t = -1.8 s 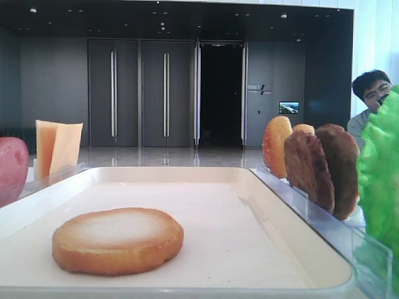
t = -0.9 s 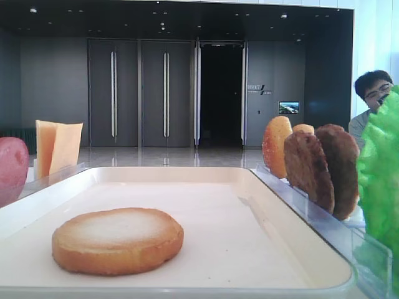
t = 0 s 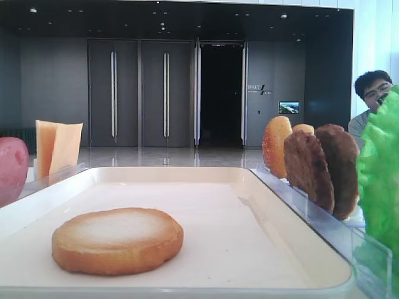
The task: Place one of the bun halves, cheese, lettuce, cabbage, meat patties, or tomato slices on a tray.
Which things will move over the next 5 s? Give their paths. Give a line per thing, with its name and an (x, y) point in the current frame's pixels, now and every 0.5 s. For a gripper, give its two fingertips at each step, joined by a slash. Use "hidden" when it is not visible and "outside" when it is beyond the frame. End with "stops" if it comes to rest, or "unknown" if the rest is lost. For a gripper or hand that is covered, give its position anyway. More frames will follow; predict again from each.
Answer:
green lettuce leaf: (394, 174) (394, 174) (394, 174) (394, 174) (394, 174) (394, 174) (394, 174) (394, 174) (394, 174) (392, 173) (389, 149)

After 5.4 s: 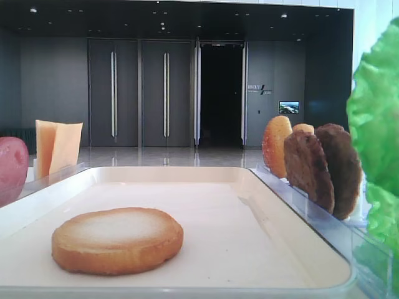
green lettuce leaf: (390, 107) (390, 53) (294, 48) (173, 35) (34, 14) (10, 34) (23, 94) (37, 160) (64, 182) (74, 191) (91, 190)
robot's right gripper: outside outside outside outside outside outside (13, 12)/(19, 23) (72, 99)/(77, 107) (89, 119)/(94, 126) (97, 130)/(102, 136) (125, 133)/(129, 139)

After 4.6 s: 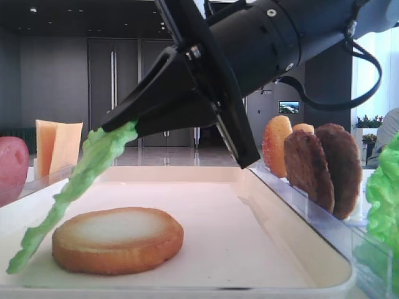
green lettuce leaf: (75, 192) (96, 189) (105, 198) (113, 213) (115, 222) (115, 227) stops
robot's right gripper: (98, 131)/(102, 138) (126, 135)/(131, 141) (131, 142)/(135, 148) (126, 137)/(161, 178) (155, 182)/(195, 208) (143, 125)/(182, 151) (212, 37)/(244, 61) outside outside stops

